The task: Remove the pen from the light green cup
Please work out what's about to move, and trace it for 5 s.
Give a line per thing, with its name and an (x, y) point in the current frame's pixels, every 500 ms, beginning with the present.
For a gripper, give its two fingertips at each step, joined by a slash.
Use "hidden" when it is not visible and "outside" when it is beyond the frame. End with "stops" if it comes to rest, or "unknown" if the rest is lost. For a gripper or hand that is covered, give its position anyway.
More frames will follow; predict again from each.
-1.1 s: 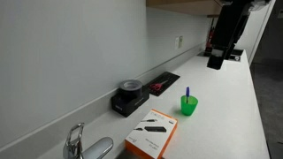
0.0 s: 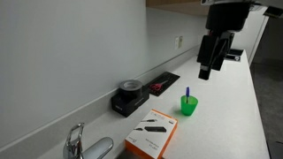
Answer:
gray pen with blue cap: (187, 100) (187, 100) (187, 100) (187, 100) (187, 100) (188, 100) (189, 100) (193, 95) (201, 96) (208, 113) (207, 124)
light green plastic cup: (189, 105) (189, 105) (189, 105) (189, 105) (189, 105) (189, 105) (189, 105) (197, 105) stops
gripper: (216, 69)/(204, 77) (205, 82)/(192, 89) (205, 83)/(192, 90) (208, 87)/(195, 94) (206, 88)/(192, 93) (200, 88)/(186, 92) (193, 91)/(187, 92) (191, 85)/(188, 86) (199, 75)/(196, 76) (201, 105)/(199, 107) (200, 121)/(198, 123)

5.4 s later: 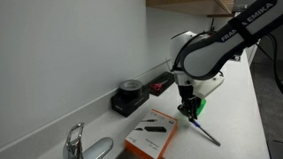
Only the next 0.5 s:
gripper: (195, 119)/(192, 121) (194, 110)/(184, 118)

